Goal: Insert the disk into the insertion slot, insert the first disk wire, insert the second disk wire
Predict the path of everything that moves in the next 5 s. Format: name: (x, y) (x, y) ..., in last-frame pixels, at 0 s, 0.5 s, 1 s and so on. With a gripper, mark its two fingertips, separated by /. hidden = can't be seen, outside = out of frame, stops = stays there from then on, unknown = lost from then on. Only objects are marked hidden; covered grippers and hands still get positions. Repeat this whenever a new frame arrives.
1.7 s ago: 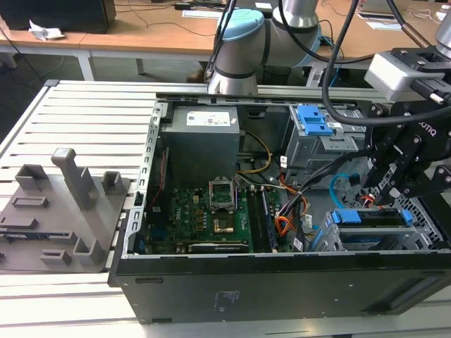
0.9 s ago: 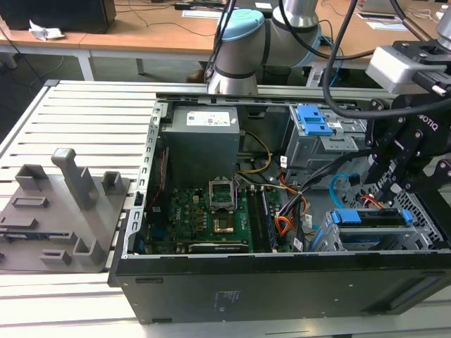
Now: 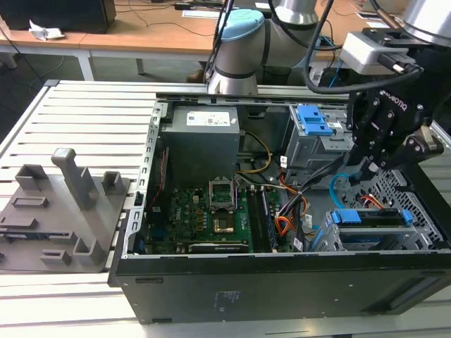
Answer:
blue SATA cable: (340, 187) (340, 187) (340, 187) (338, 188) (339, 188) (339, 187) (339, 187) (341, 191) (342, 194) (344, 197) (345, 197)
gripper: (348, 166)/(359, 179) (344, 174)/(354, 187) (344, 176)/(353, 187) (347, 180)/(349, 183) (346, 178)/(351, 185) (345, 177)/(352, 186) (347, 180)/(350, 183) (350, 186)/(352, 189) (359, 199)/(362, 202) (359, 204)/(361, 208) (359, 204)/(361, 208)

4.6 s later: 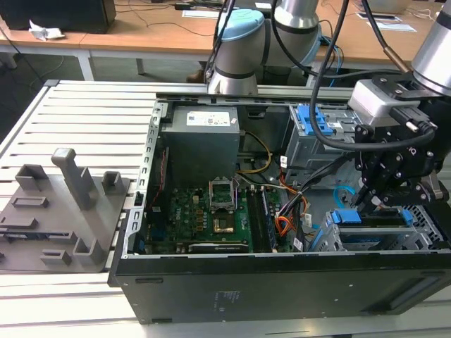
blue SATA cable: (345, 197) (346, 197) (347, 197) (348, 196) (350, 196) stops
gripper: (359, 204)/(361, 208) (359, 204)/(361, 208) (358, 204)/(360, 207) (359, 203)/(360, 207) (364, 205)/(366, 208) (367, 205)/(369, 209) stops

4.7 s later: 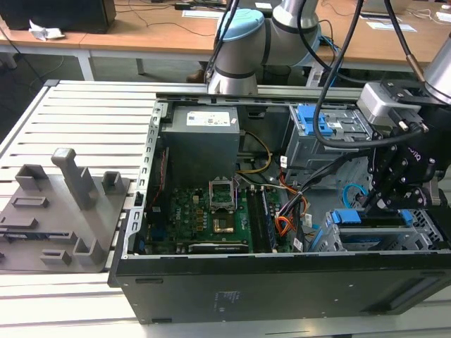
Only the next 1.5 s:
gripper: (367, 209)/(368, 212) (366, 206)/(369, 214) (375, 194)/(378, 200) (379, 190)/(379, 190)

